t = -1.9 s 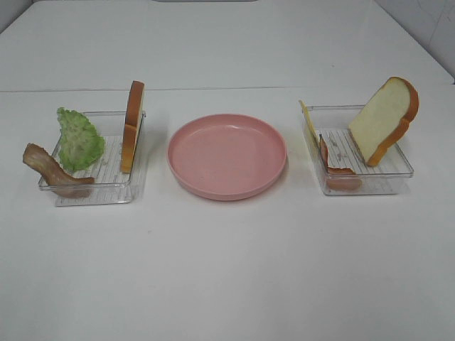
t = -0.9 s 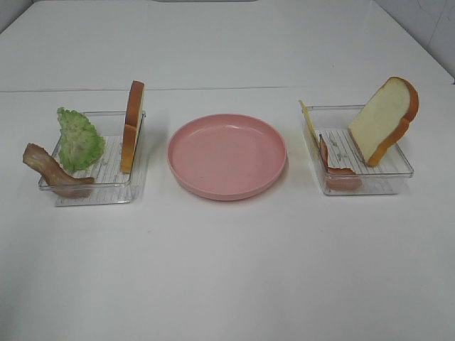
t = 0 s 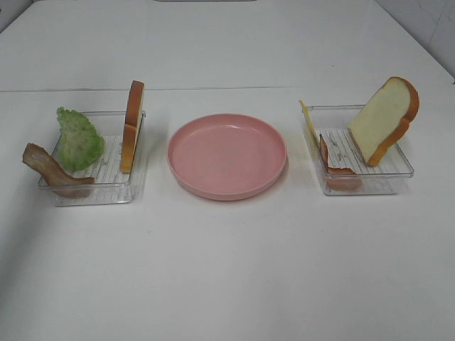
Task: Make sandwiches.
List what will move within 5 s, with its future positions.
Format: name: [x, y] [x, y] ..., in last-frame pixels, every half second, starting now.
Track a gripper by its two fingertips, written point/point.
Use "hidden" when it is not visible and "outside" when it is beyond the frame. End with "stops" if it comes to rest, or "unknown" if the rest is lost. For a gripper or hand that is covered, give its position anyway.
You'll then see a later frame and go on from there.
white bread slice: [132, 126] [132, 126] [132, 126] [132, 126] [126, 129] [118, 130] [127, 99] [195, 78] [230, 123] [240, 144] [233, 150]
left gripper: outside [23, 43]/[91, 48] [62, 73]/[127, 80] [85, 99]/[147, 111] [94, 116]/[133, 126] [103, 116]/[120, 124] [113, 85]/[129, 93] [179, 68]/[193, 74] [215, 112]/[227, 117] [211, 130]/[232, 135] [181, 132]/[218, 137]

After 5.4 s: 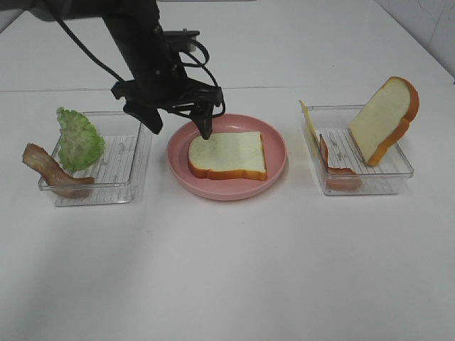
green lettuce leaf: [79, 141] [79, 141] [79, 141] [79, 141] [79, 141] [77, 140] [80, 128] [109, 87] [185, 91] [261, 94] [253, 113]
left gripper: [156, 134]/[206, 139] [85, 117]/[126, 124] [14, 100]/[45, 108] [15, 98]/[62, 105] [34, 121]/[81, 128] [46, 126]/[71, 131] [58, 116]/[64, 118] [86, 73]/[92, 76] [164, 80]/[170, 81] [242, 86]/[248, 87] [234, 103]/[239, 105]

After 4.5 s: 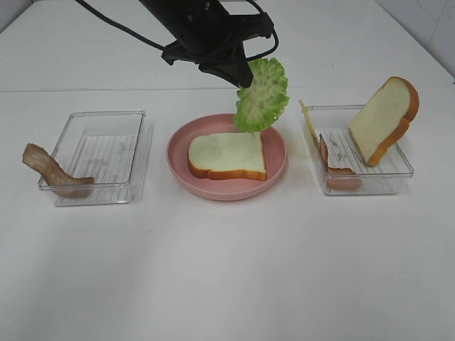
green lettuce leaf: [261, 94] [253, 113] [245, 131] [238, 144] [234, 145] [228, 148] stops
left gripper: [242, 86]/[248, 87] [234, 103]/[239, 105] [225, 121]/[230, 123] [218, 134]/[223, 136] [212, 131]/[221, 133] [179, 112]/[220, 122] [111, 77]/[177, 90] [32, 89]/[84, 99] [0, 133]/[54, 144] [5, 160]/[65, 167] [22, 163]/[52, 167]

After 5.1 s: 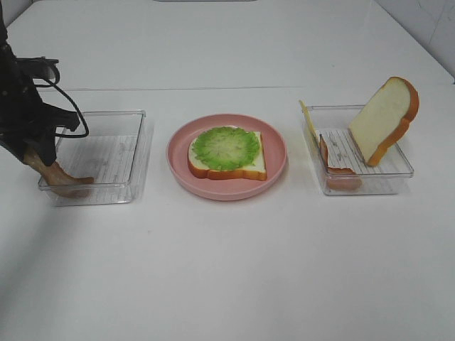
brown bacon strip: [55, 173] [58, 174] [75, 114] [170, 70] [256, 103] [262, 131] [248, 143] [235, 144] [232, 146] stops
left gripper: [26, 163]/[49, 166] [37, 163]/[43, 166] [70, 104]/[76, 107] [157, 54]/[162, 56] [244, 87]/[250, 89] [255, 117]/[260, 118] [231, 130]/[236, 132] [210, 132]/[217, 135] [191, 124]/[216, 132] [147, 78]/[200, 89] [28, 20]/[77, 34]

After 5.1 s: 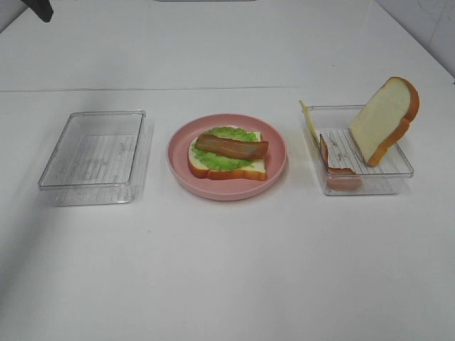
right gripper: outside outside outside outside outside outside outside [385, 104]/[454, 107] [349, 119]/[414, 123] [303, 137]/[363, 143] [290, 153]/[341, 158]

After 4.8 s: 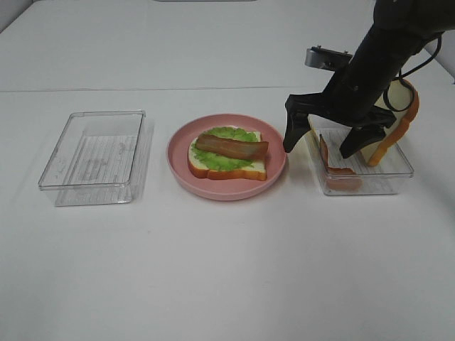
pinkish bacon strip: [336, 169] [336, 169] [336, 169] [336, 170] [319, 124] [235, 79] [196, 111] [198, 141] [213, 135] [219, 142] [218, 148]
right gripper: [287, 152]/[344, 158] [296, 154]/[336, 157] [306, 156]/[328, 157] [314, 158]/[318, 158] [320, 99]/[325, 101] [241, 50]/[246, 53] [195, 80]/[199, 82] [203, 117]/[208, 119] [230, 116]/[234, 117] [228, 115]/[260, 114] [241, 100]/[295, 97]

